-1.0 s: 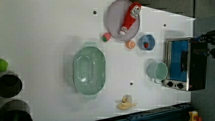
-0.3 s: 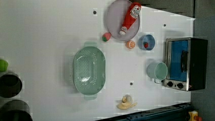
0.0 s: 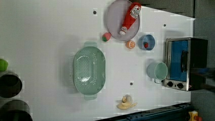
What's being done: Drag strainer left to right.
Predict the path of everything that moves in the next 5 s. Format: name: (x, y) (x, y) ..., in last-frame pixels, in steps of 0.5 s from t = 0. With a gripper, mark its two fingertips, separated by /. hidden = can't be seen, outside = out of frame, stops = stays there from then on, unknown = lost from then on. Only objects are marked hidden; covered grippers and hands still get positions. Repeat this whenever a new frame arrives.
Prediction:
green oval strainer: (89, 71) (89, 71) (89, 71) (89, 71) (89, 71) (90, 71) (99, 71) (110, 70) (121, 69) (130, 66) (140, 67)
black robot gripper: (190, 71)/(201, 86) (126, 76)/(142, 89) (95, 74)/(103, 90) (93, 69)/(97, 85) (92, 66)/(95, 83) (92, 66)/(94, 81) (102, 64)/(103, 79) (113, 62)/(114, 77) (123, 62)/(124, 76) (133, 58)/(134, 72) (141, 60)/(142, 73)

